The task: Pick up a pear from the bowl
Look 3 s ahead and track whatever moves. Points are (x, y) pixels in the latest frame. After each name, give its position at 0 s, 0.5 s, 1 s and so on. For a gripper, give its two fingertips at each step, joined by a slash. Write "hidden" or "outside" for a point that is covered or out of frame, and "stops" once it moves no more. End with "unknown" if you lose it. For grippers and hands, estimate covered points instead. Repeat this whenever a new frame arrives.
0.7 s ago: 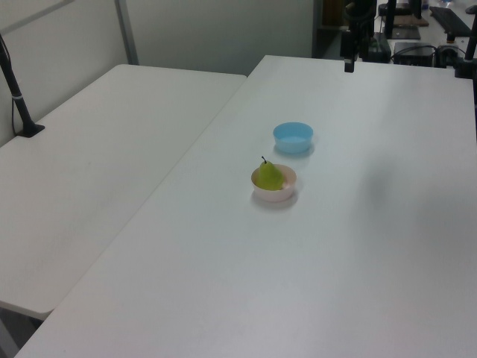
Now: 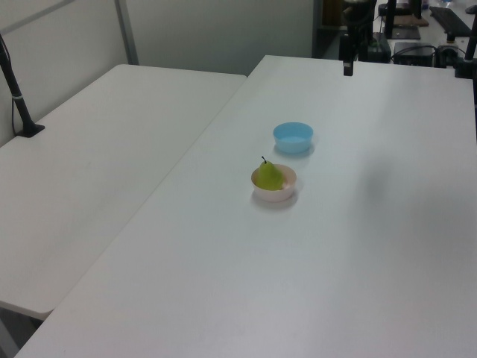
green pear: (268, 176) (268, 176) (268, 176) (268, 176) (270, 164) (295, 127) (341, 133)
gripper: (362, 61)/(349, 75) (315, 86)/(304, 101) (278, 142)/(270, 162) (272, 171)/(268, 192) (271, 169)/(267, 188) (294, 122)/(289, 138) (347, 126)/(348, 140)

